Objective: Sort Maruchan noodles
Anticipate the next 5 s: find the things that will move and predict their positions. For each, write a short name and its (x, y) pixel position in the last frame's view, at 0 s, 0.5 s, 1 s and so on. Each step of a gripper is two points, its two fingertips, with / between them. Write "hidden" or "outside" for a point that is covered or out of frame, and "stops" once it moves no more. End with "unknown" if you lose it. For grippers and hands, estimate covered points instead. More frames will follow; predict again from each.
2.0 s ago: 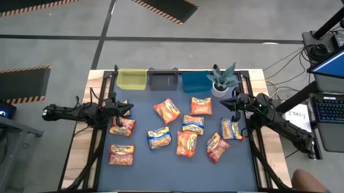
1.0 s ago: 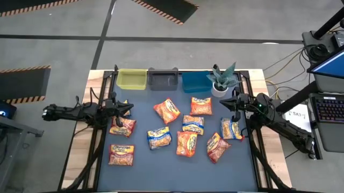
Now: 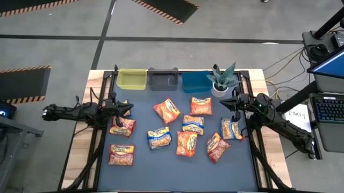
robot's left gripper: (133, 105)/(133, 105) (133, 105)/(133, 105) (133, 105)/(133, 105) (133, 105)/(133, 105) (133, 105)/(133, 105) (133, 105)/(133, 105) (133, 105)/(133, 105) (131, 112)/(131, 112) (129, 107)/(129, 107) (134, 104)/(134, 104) (144, 106)/(144, 106)
robot's right gripper: (217, 103)/(217, 103) (217, 103)/(217, 103) (217, 103)/(217, 103) (217, 103)/(217, 103) (217, 103)/(217, 103) (217, 103)/(217, 103) (218, 100)/(218, 100) (220, 89)/(220, 89) (219, 84)/(219, 84) (211, 80)/(211, 80) (206, 91)/(206, 91)

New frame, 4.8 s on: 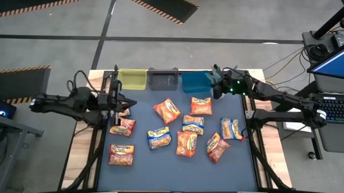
robot's left gripper: (138, 103)/(138, 103) (153, 112)/(153, 112) (161, 118)/(161, 118) (159, 118)/(159, 118) (163, 118)/(163, 118) (164, 119)/(164, 119) (162, 122)/(162, 122) (162, 123)/(162, 123) (163, 125)/(163, 125) (173, 124)/(173, 124) (181, 127)/(181, 127)
robot's right gripper: (209, 85)/(209, 85) (205, 94)/(205, 94) (200, 117)/(200, 117) (213, 123)/(213, 123) (209, 123)/(209, 123) (206, 123)/(206, 123) (208, 125)/(209, 125) (209, 128)/(214, 124) (211, 123)/(217, 118) (208, 125)/(214, 122) (203, 126)/(209, 123)

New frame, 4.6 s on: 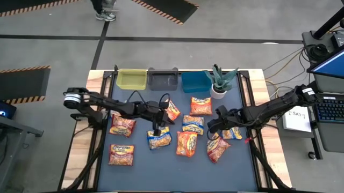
robot's left gripper: (175, 124)/(175, 124) (182, 127)/(182, 127) (184, 121)/(184, 121) (184, 125)/(184, 125) (185, 127)/(185, 127) (183, 127)/(183, 127) (183, 127)/(183, 127) (183, 127)/(183, 127) (184, 127)/(184, 127) (184, 127)/(184, 127) (181, 125)/(181, 125)
robot's right gripper: (208, 125)/(214, 121) (203, 126)/(209, 123) (202, 125)/(208, 123) (202, 120)/(208, 117) (201, 125)/(208, 123) (198, 124)/(205, 122) (198, 122)/(203, 120) (193, 125)/(199, 121) (193, 124)/(197, 121) (194, 123)/(196, 122) (195, 121)/(195, 120)

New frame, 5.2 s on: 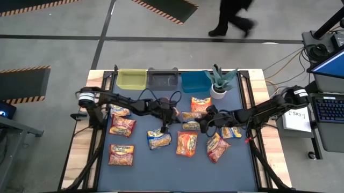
blue ramen packet: (192, 121) (186, 110) (176, 94) (169, 80) (171, 74) (174, 75) (173, 78) (173, 78) (170, 78) stops
robot's left gripper: (180, 123)/(180, 123) (169, 117)/(169, 117) (152, 97)/(152, 97) (145, 95)/(145, 95) (145, 96)/(145, 96) (146, 96)/(146, 96) (146, 96)/(146, 96) (146, 96)/(146, 96) (146, 96)/(146, 96) (146, 96)/(146, 96) (152, 94)/(152, 94)
robot's right gripper: (195, 119)/(195, 119) (189, 115)/(189, 114) (183, 96)/(184, 95) (171, 74)/(172, 73) (172, 67)/(173, 66) (174, 68)/(175, 68) (173, 73)/(174, 72) (173, 73)/(174, 72) (172, 73)/(174, 71) (174, 68)/(176, 65) (176, 91)/(177, 88)

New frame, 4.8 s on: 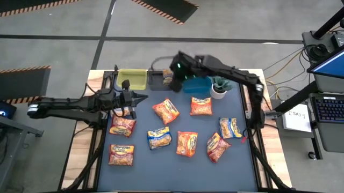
robot's left gripper: (148, 96)/(148, 96) (155, 86)/(155, 86) (164, 73)/(164, 73) (165, 72)/(165, 72) (162, 75)/(162, 75) (161, 76)/(161, 76) (166, 88)/(166, 88) (160, 116)/(160, 116) (157, 117)/(157, 117) (157, 113)/(158, 116) (156, 105)/(159, 112)
robot's right gripper: (173, 78)/(175, 75) (183, 103)/(184, 100) (193, 103)/(193, 101) (195, 103)/(195, 101) (193, 104)/(193, 102) (191, 105)/(192, 103) stops

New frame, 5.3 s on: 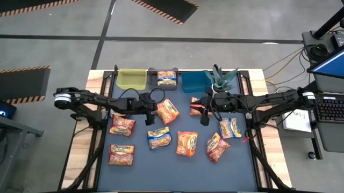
orange ramen packet: (166, 111) (166, 111) (166, 111) (147, 92) (128, 73) (124, 70) (124, 71) (124, 71) (124, 75) (125, 78) (126, 79)
robot's left gripper: (156, 105)/(158, 113) (157, 107)/(158, 114) (158, 110)/(159, 111) (158, 99)/(158, 99) (120, 69)/(120, 69) (117, 70)/(117, 70) (119, 68)/(119, 68) (120, 70)/(120, 70) (118, 76)/(121, 77) (120, 72)/(126, 75) (121, 68)/(126, 71)

